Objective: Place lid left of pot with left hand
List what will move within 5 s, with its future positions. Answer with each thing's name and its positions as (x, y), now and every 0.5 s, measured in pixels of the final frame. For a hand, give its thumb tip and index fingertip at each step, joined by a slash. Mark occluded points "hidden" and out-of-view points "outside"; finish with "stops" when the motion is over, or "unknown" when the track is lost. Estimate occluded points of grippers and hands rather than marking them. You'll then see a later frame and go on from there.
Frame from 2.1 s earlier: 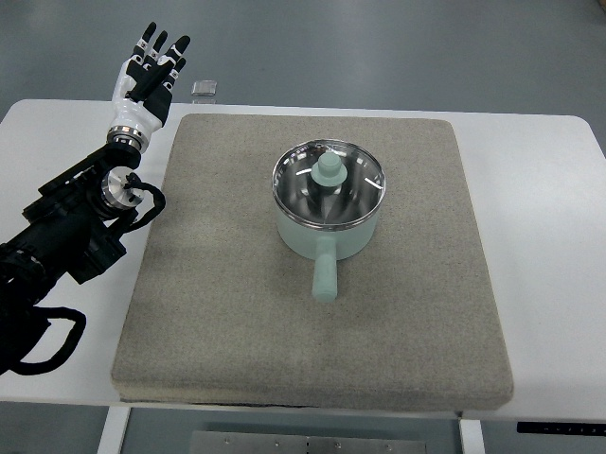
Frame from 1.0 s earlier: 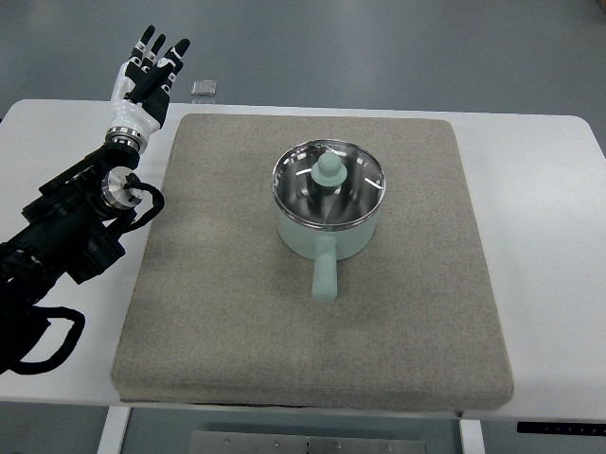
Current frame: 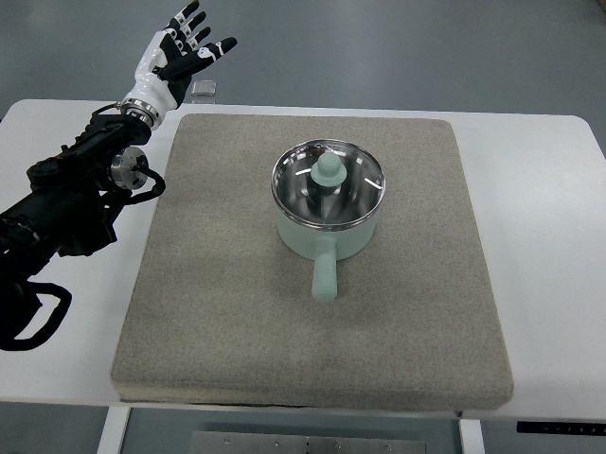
black and white robot hand: (235, 41)/(197, 3) (279, 60)/(284, 1) (303, 102)/(350, 25) (317, 123)/(384, 63) (333, 146)/(411, 103) (322, 157)/(403, 124) (309, 147)/(388, 114) (305, 171)/(388, 143) (294, 173)/(376, 148) (285, 178)/(366, 155) (287, 181)/(368, 159)

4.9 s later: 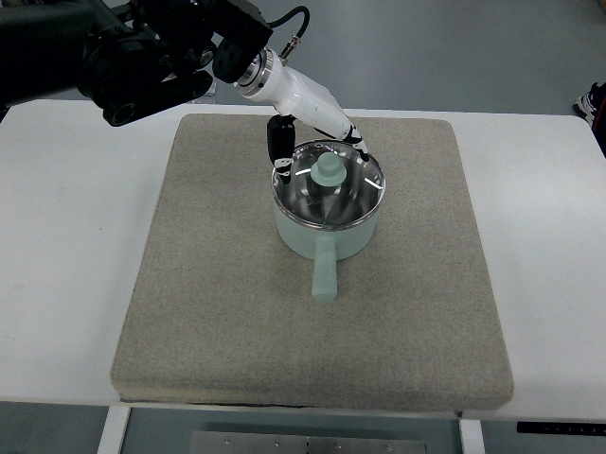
glass lid with mint knob: (329, 184) (329, 184) (329, 184) (329, 184) (329, 184) (326, 184) (326, 180) (333, 173) (305, 133) (241, 107) (207, 119)
black and white robot hand: (286, 182)/(367, 160) (291, 177)/(369, 155) (294, 175)/(367, 155) (298, 173)/(365, 154) (298, 173)/(364, 156) (308, 171)/(345, 165) (314, 167)/(339, 166) (321, 162)/(346, 160) (293, 121)/(317, 116) (228, 97)/(251, 89) (194, 109)/(215, 100)

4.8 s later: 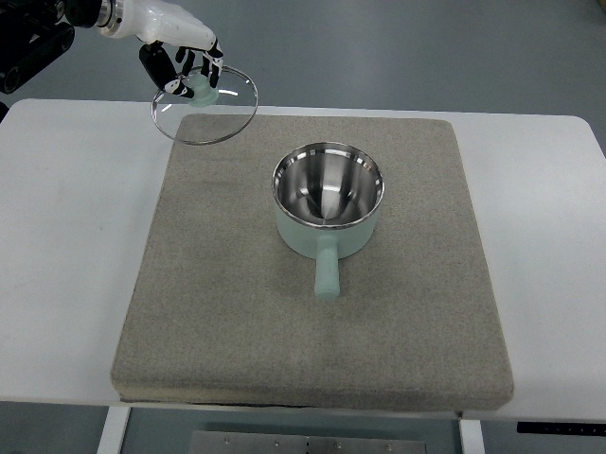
glass lid with mint knob: (205, 105) (210, 140) (215, 175) (224, 178) (221, 182) (226, 184) stops
black and white robot hand: (191, 96)/(213, 86) (197, 130)/(218, 121) (204, 164)/(223, 157) (214, 168)/(234, 160) (212, 174)/(231, 167) (205, 185)/(254, 156) (222, 161)/(276, 115) (231, 118)/(259, 48) (228, 53)/(201, 9) (200, 45)/(160, 15) (176, 47)/(142, 26)

